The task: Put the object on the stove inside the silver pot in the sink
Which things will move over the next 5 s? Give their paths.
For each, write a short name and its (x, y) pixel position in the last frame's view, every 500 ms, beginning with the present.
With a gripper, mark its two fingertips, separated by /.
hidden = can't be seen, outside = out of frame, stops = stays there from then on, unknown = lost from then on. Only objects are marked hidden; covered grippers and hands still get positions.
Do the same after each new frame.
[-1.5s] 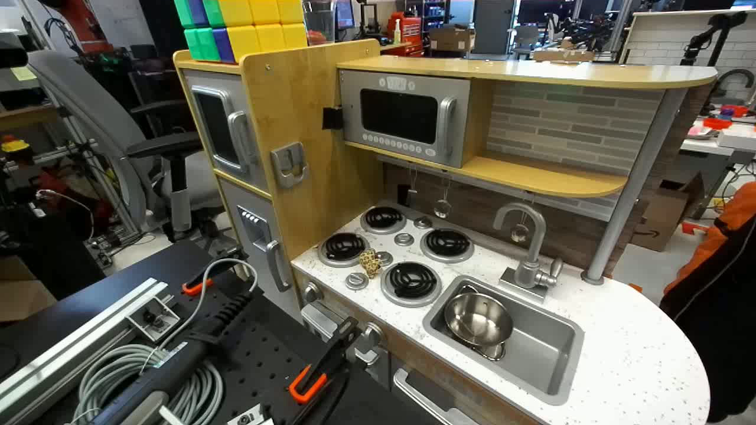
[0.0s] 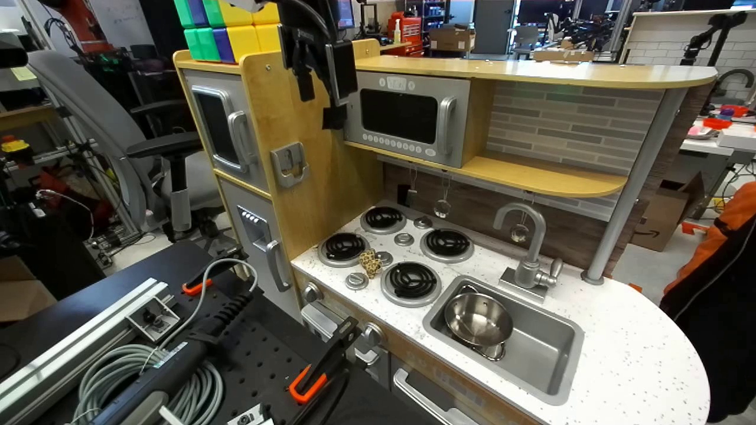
gripper: (339, 120)/(310, 101) (347, 149)/(321, 131) (357, 209)/(339, 189) (374, 232)/(360, 213) (375, 234)/(362, 214) (375, 257)/(362, 237) (382, 263)/(369, 243) (381, 266)/(370, 246) (380, 259)/(377, 250) (385, 247)/(385, 247) (382, 253)/(380, 242)

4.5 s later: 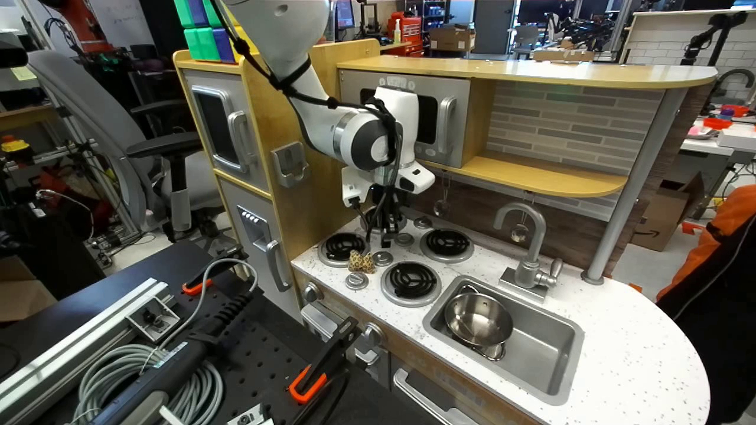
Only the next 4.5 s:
small leopard plush toy: (361, 262) (361, 262) (361, 262) (362, 262) (363, 263) (386, 247) (413, 229) (461, 252) (482, 293) (482, 334)
gripper: (387, 246)/(387, 246) (381, 254)/(379, 242) (364, 260)/(361, 241) (351, 281)/(349, 262) (351, 283)/(349, 270) (351, 276)/(350, 273) (399, 245)/(399, 244) (449, 264)/(448, 263) (464, 288)/(464, 281) (451, 256)/(452, 235)

